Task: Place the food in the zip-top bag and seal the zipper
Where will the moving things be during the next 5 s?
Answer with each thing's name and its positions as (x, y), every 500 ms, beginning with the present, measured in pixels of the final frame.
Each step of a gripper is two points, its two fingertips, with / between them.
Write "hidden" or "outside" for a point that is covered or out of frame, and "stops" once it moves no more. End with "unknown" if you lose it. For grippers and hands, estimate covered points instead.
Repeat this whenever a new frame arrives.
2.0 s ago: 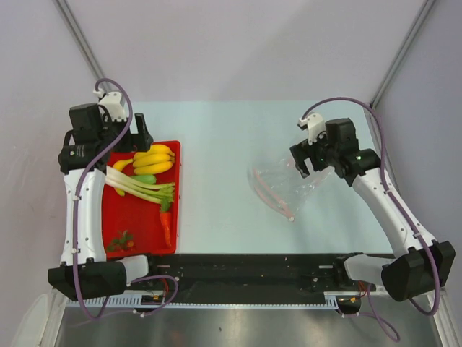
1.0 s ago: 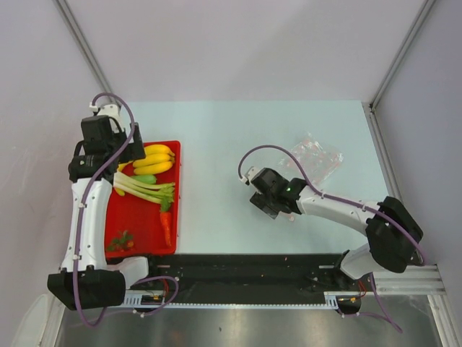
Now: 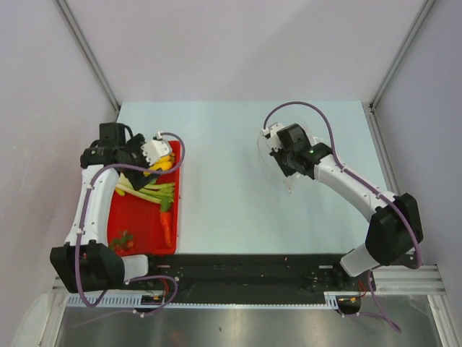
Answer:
clear zip-top bag: (289, 156) (283, 166) (283, 167) (283, 167) (280, 162) (271, 150) (256, 145) (229, 159) stops
celery stalk: (137, 186) (137, 186) (137, 187) (136, 185) (139, 169) (150, 136) (177, 104) (237, 81) (249, 102) (235, 111) (233, 117)
robot's left gripper: (136, 159)/(148, 181) (158, 177)/(154, 199) (161, 185)/(153, 205) (159, 192)/(155, 202) (152, 187)/(152, 187) (156, 136)/(156, 137) (184, 73)/(186, 76) (255, 61)/(256, 64) (271, 86)/(273, 88) (241, 93)/(243, 94) (242, 95)/(244, 96)
robot's right gripper: (286, 168)/(286, 168) (285, 174)/(285, 174) (284, 175)/(284, 175) (283, 175)/(283, 175) (282, 175)/(282, 175) (279, 155)/(279, 155) (258, 134)/(258, 134) (241, 152)/(241, 152) (243, 151)/(243, 151) (245, 150)/(245, 150) (243, 146)/(243, 146)

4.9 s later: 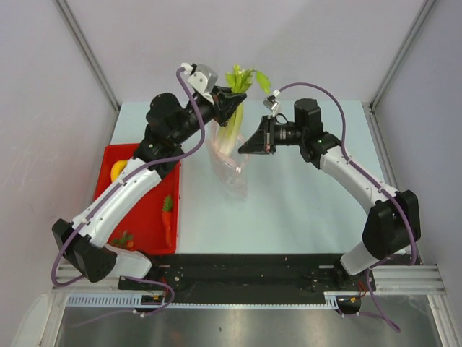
clear zip-top bag: (229, 159) (235, 165) (241, 155) (250, 163) (254, 175) (254, 174) (255, 184) (253, 190) (241, 195) (237, 201) (238, 177)
celery stalk: (234, 111) (232, 134) (242, 148) (251, 166) (252, 173) (251, 169) (250, 180) (247, 186) (235, 194) (233, 205) (235, 177)
robot's left gripper: (243, 91)/(245, 93) (237, 112)/(239, 112) (229, 138)/(242, 139) (204, 134)/(220, 137) (223, 148)/(240, 149) (235, 155)/(235, 155) (224, 142)/(232, 165) (239, 157)/(235, 183) (233, 196)/(233, 196) (234, 206)/(234, 206) (235, 191)/(235, 191)
robot's right gripper: (239, 150)/(239, 150) (246, 144)/(246, 144) (247, 141)/(247, 141) (249, 145)/(249, 145) (245, 148)/(245, 148) (248, 148)/(248, 148) (254, 160)/(254, 160) (248, 173)/(248, 173) (250, 177)/(250, 177) (253, 168)/(253, 168) (252, 161)/(252, 161)

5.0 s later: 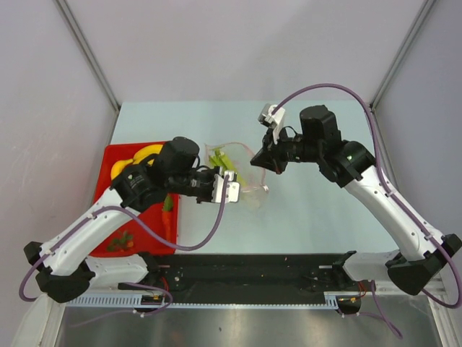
clear zip-top bag: (238, 176) (237, 189) (242, 179) (242, 179) (241, 178) (241, 178) (241, 178) (241, 177) (241, 172) (236, 169) (236, 168)
celery stalk: (235, 176) (232, 197) (239, 181) (240, 181) (239, 180) (239, 180) (239, 180) (239, 179) (240, 174) (236, 172) (235, 171)
bunch of yellow bananas: (154, 159) (154, 159) (154, 159) (154, 159) (154, 159) (154, 157) (154, 151) (157, 142) (172, 112) (203, 105) (228, 118)
orange carrot: (167, 220) (167, 220) (167, 220) (167, 220) (167, 220) (168, 218) (170, 211) (172, 207) stops
leafy sprig of small red fruit: (121, 241) (121, 241) (121, 241) (121, 241) (121, 241) (122, 240) (124, 234) stops
robot's left gripper: (235, 191)/(235, 191) (227, 174)/(228, 178) (164, 143)/(184, 157) (136, 165)/(151, 179) (134, 170)/(143, 187) (153, 160)/(162, 181) (154, 158)/(159, 169) (152, 154)/(155, 159) (151, 112)/(158, 116) (200, 111)/(207, 115) (220, 118)/(227, 121)
robot's right gripper: (252, 161)/(252, 161) (251, 161)/(251, 161) (251, 161)/(251, 161) (250, 161)/(250, 161) (248, 159)/(248, 159) (248, 157)/(248, 157) (249, 156)/(249, 156) (249, 156)/(249, 156) (248, 150)/(248, 150) (235, 151)/(235, 151) (235, 149)/(235, 149)

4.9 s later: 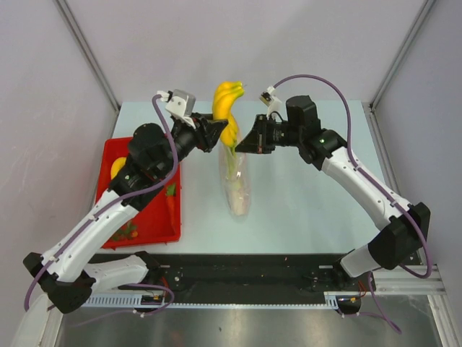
clear zip-top bag: (235, 168) (237, 168) (241, 171) (240, 171) (240, 171) (242, 170) (241, 171) (239, 173) (241, 176) (245, 182) (252, 187)
celery stalk: (235, 171) (237, 171) (243, 174) (241, 174) (241, 173) (243, 171) (242, 172) (240, 174) (242, 179) (246, 185) (253, 190)
bunch of yellow bananas: (227, 113) (232, 135) (240, 173) (239, 181) (239, 180) (242, 179) (241, 179) (239, 181) (241, 189) (247, 199) (256, 204)
green gourd: hidden (133, 181) hidden (133, 181) (133, 181) (141, 168) (178, 139) (223, 135) (233, 149) (236, 160) (237, 179)
robot's left gripper: (220, 117)/(226, 120) (226, 139)/(233, 142) (197, 140)/(219, 155) (136, 143)/(161, 153) (127, 171)/(146, 179) (139, 178)/(147, 181) (179, 121)/(187, 127) (226, 126)/(234, 132) (230, 147)/(237, 149) (236, 157)/(242, 157) (232, 178)/(245, 181)
robot's right gripper: (236, 149)/(236, 149) (234, 149)/(234, 149) (239, 150)/(239, 150) (242, 155)/(242, 155) (243, 157)/(243, 157) (247, 155)/(247, 155) (242, 157)/(242, 157) (237, 159)/(237, 159) (238, 158)/(238, 158) (241, 162)/(241, 162) (241, 164)/(241, 164)

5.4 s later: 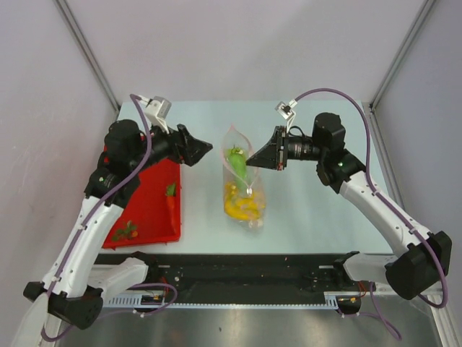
green gourd: (238, 169) (242, 175) (244, 176) (244, 175) (243, 175) (243, 175) (243, 175) (243, 175) (243, 175) stops
single yellow banana: hidden hidden (118, 171) (118, 171) (120, 171) (123, 174) (124, 175) (155, 158) (211, 130) (236, 158) (244, 175)
robot's left gripper: (195, 139)/(212, 146) (170, 139)/(191, 143) (125, 149)/(144, 157) (124, 147)/(138, 159) (128, 156)/(137, 165) (137, 164)/(146, 172) (127, 167)/(133, 176) (142, 140)/(146, 146) (213, 110)/(220, 119) (242, 139)/(249, 147) (224, 153)/(245, 168)

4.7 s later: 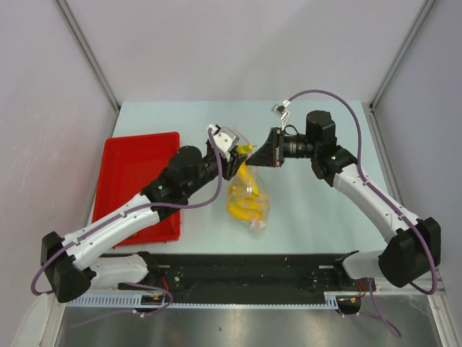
single yellow banana: (245, 168) (243, 179) (245, 185) (245, 185) (245, 185) (243, 186) (241, 188) (243, 187) stops
orange carrot: (172, 207) (172, 207) (172, 207) (172, 207) (164, 190) (179, 152) (224, 163) (242, 180) (249, 197) stops
robot's left gripper: (241, 149)/(247, 155) (201, 142)/(223, 153) (159, 180)/(172, 182) (164, 201)/(173, 201) (165, 198)/(169, 197) (181, 121)/(188, 124) (236, 148)/(242, 150) (188, 156)/(208, 167) (131, 195)/(154, 203) (117, 226)/(140, 231) (130, 232)/(137, 233)

